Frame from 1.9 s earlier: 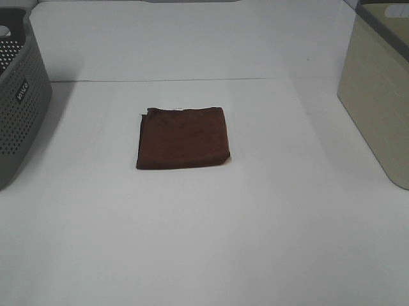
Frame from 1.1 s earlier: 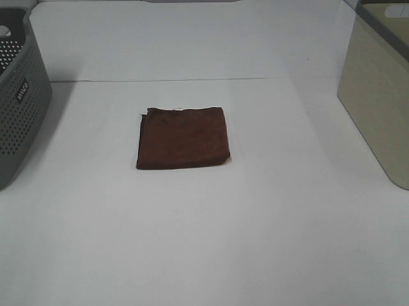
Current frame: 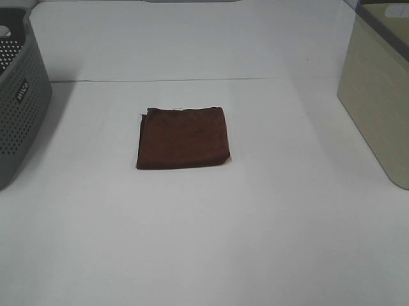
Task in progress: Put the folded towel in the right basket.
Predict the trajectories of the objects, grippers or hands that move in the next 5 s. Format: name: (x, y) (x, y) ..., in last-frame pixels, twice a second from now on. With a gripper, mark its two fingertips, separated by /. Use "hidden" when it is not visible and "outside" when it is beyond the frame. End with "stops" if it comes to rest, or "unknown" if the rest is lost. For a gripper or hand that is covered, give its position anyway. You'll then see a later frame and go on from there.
black robot gripper: outside outside outside outside outside outside (278, 78)/(331, 82) (246, 100)/(288, 108) (223, 121)/(257, 134) (206, 129)/(238, 141) (198, 131)/(220, 137)

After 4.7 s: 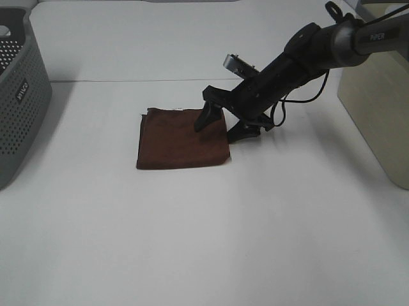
brown folded towel: (183, 138) (176, 138) (208, 122) (270, 85) (320, 40) (385, 31) hidden hidden hidden hidden hidden
black robot gripper: (197, 130)/(229, 140) (199, 131)/(211, 135) (224, 106)/(227, 106) (270, 56)/(274, 56) (311, 11)/(314, 11) outside outside outside outside outside outside

